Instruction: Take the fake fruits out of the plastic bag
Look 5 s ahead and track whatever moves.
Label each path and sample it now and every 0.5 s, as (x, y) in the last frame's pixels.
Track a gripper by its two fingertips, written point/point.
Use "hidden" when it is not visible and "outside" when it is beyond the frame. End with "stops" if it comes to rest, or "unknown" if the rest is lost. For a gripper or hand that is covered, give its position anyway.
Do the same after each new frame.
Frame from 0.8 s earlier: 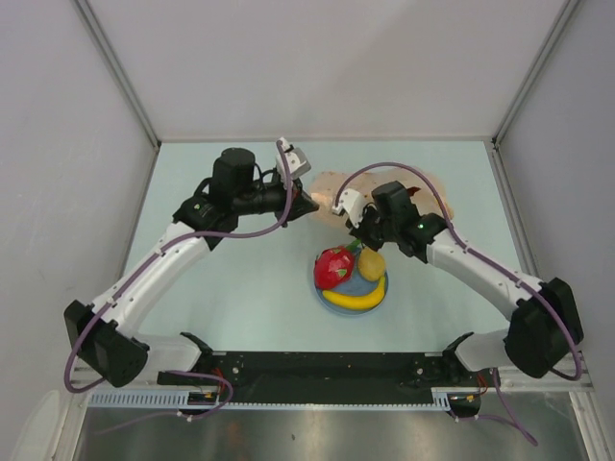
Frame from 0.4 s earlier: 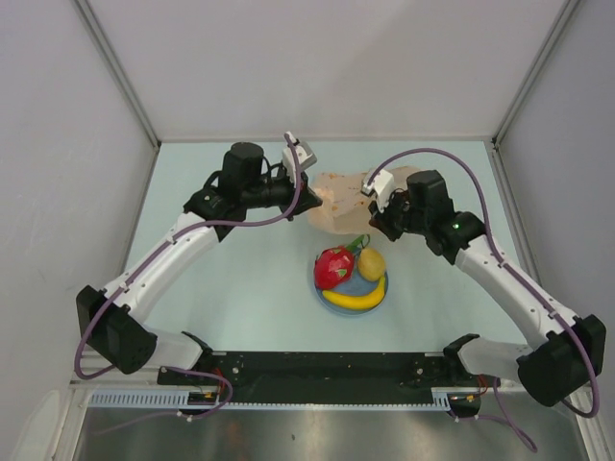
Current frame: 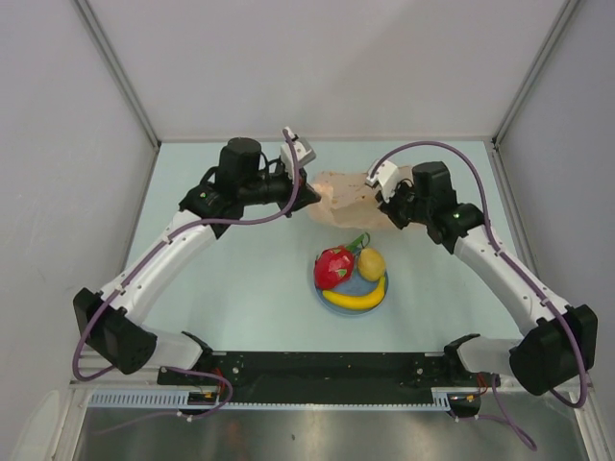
translucent peach plastic bag: (368, 199) (373, 190) (369, 190) (368, 194) (367, 198) (367, 196) (369, 193) (367, 192) (368, 193) (370, 186) (352, 170)
bunch of dark red grapes: hidden (382, 188) (383, 186) hidden hidden hidden (390, 190) (388, 190) (371, 191) (362, 190) (351, 189)
robot's left gripper: (320, 197)/(320, 197) (319, 187)/(319, 187) (321, 202)/(321, 202) (323, 204)/(323, 204) (323, 200)/(323, 200) (323, 198)/(323, 198) (326, 195)/(326, 195) (327, 194)/(327, 194) (332, 190)/(332, 190) (333, 173)/(333, 173) (280, 120)/(280, 120)
robot's right gripper: (380, 209)/(380, 209) (381, 200)/(382, 199) (388, 188)/(394, 182) (391, 180)/(399, 173) (388, 214)/(392, 209) (384, 199)/(385, 198) (387, 191)/(389, 190) (391, 194)/(391, 194) (379, 178)/(379, 178) (365, 175)/(365, 175) (346, 172)/(346, 172)

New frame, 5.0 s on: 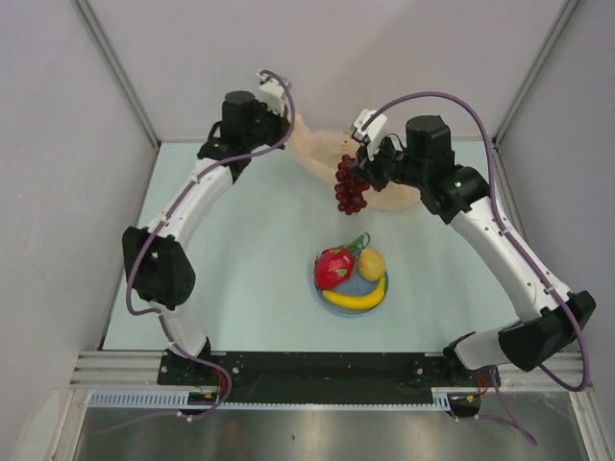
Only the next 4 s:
translucent peach plastic bag: (354, 170) (329, 172) (304, 175) stops
bunch of dark red grapes: (351, 185) (358, 229) (366, 272) (363, 274) (361, 275) stops
robot's left gripper: (292, 127)/(292, 127) (243, 128)/(243, 128) (242, 145)/(242, 145) (245, 149)/(245, 149) (247, 150)/(247, 150) (248, 151)/(248, 151) (249, 152)/(249, 152) (250, 153)/(250, 153) (232, 129)/(262, 140)
robot's right gripper: (350, 168)/(350, 168) (345, 235)/(345, 235) (357, 255)/(357, 255) (364, 266)/(364, 266) (358, 263)/(358, 263) (361, 257)/(361, 257) (351, 270)/(356, 266) (354, 269)/(361, 264) (388, 225)/(410, 216)

